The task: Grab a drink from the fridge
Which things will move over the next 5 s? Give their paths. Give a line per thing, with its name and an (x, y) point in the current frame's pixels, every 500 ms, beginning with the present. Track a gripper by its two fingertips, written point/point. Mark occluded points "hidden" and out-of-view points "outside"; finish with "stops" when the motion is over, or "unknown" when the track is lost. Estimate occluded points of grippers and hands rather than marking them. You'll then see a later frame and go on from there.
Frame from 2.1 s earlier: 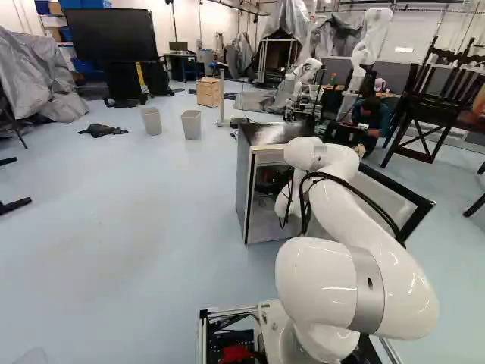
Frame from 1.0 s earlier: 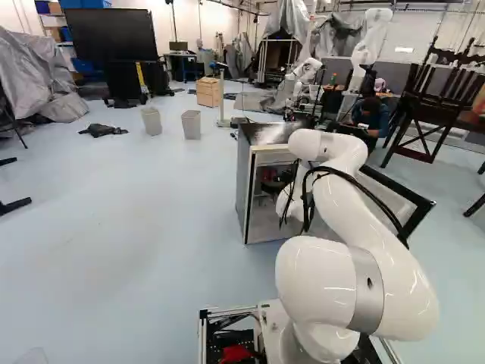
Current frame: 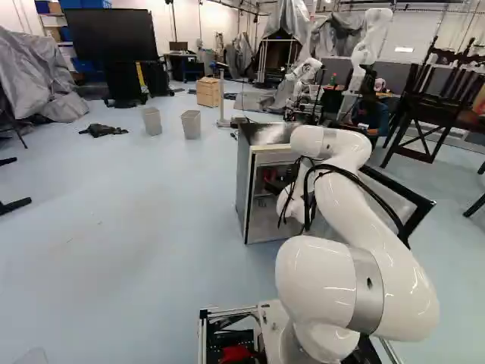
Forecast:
robot's right gripper: (266, 181)/(286, 179) (271, 180)/(291, 180) (276, 178)/(297, 179) (277, 177)/(298, 178) (277, 175)/(297, 176) (279, 176)/(299, 177) (280, 176)/(300, 178) (279, 175)/(299, 177) (279, 173)/(298, 175) (280, 172)/(297, 174) (284, 172)/(292, 172)

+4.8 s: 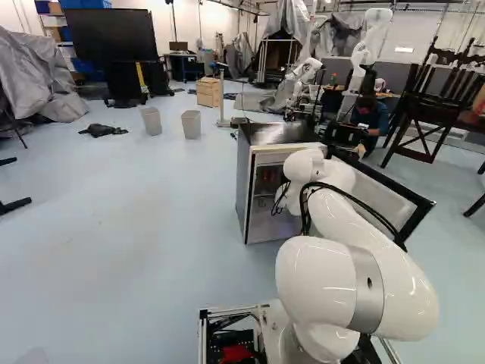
red soda can: (283, 175) (283, 175) (286, 175) hidden hidden hidden hidden hidden hidden hidden (285, 165)
robot's right gripper: (284, 172)/(292, 172) (285, 172)/(292, 173) (286, 175)/(294, 176) (288, 175)/(296, 176) (289, 175)/(297, 176) (287, 174)/(296, 175) (285, 174)/(294, 175) (282, 174)/(292, 174) (280, 173)/(290, 174) (279, 167)/(290, 168) (281, 160)/(292, 160)

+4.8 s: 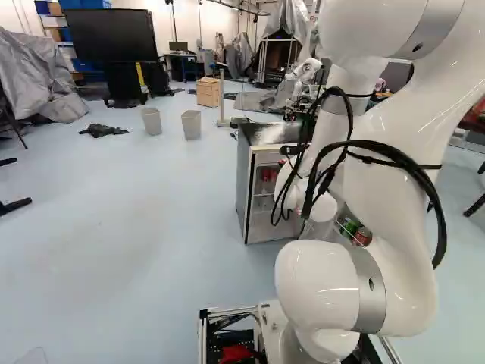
red soda can: (286, 167) (285, 162) (285, 153) hidden hidden hidden hidden hidden hidden hidden hidden
robot's right gripper: (280, 163)/(291, 163) (281, 155)/(292, 155) (281, 146)/(292, 146) (281, 142)/(292, 142) (284, 138)/(295, 139) (290, 136)/(301, 136) (294, 133)/(305, 134) (293, 130)/(304, 130) (290, 127)/(300, 127) (289, 127)/(300, 128) (283, 129)/(309, 130)

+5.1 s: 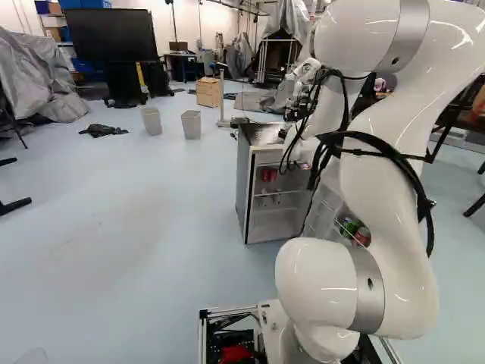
robot's right gripper: (284, 130)/(310, 131) (288, 130)/(316, 132) (300, 132)/(330, 134) (314, 136)/(345, 141) (327, 140)/(359, 147) (339, 143)/(371, 153) (349, 145)/(381, 159) (357, 147)/(387, 165) (360, 153)/(388, 174) (366, 153)/(393, 173) (363, 153)/(389, 173)

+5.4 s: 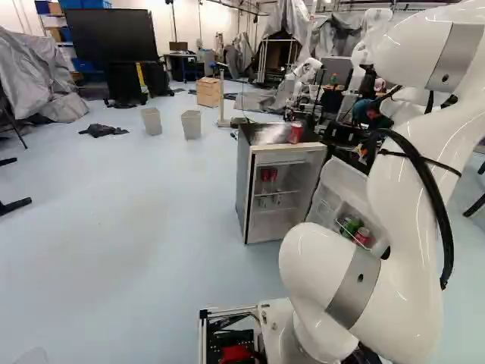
black mini fridge door: (359, 214) (359, 214) (352, 215) (341, 215) (331, 215) (320, 214) (310, 213) (299, 211) (291, 209) (289, 203) (287, 198)
robot's right gripper: (362, 156)/(387, 176) (357, 160)/(381, 181) (352, 163)/(376, 185) (348, 165)/(373, 187) (344, 166)/(368, 188) (338, 166)/(363, 189) (332, 166)/(356, 188) (323, 165)/(348, 186) (323, 170)/(349, 191) (326, 182)/(359, 200) (331, 191)/(369, 201)

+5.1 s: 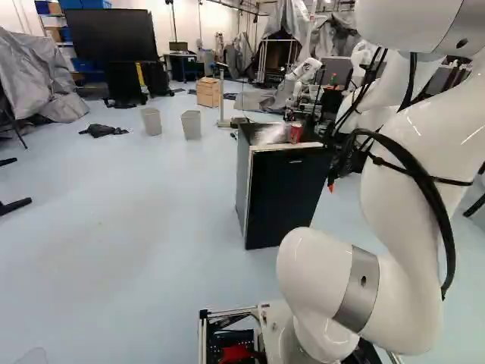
robot's right gripper: (331, 192)/(370, 200) (327, 189)/(363, 191) (313, 184)/(346, 183) (302, 176)/(332, 175) (294, 170)/(323, 168) (283, 171)/(310, 169) (272, 174)/(298, 170) (271, 174)/(297, 171) (270, 173)/(296, 169) stops

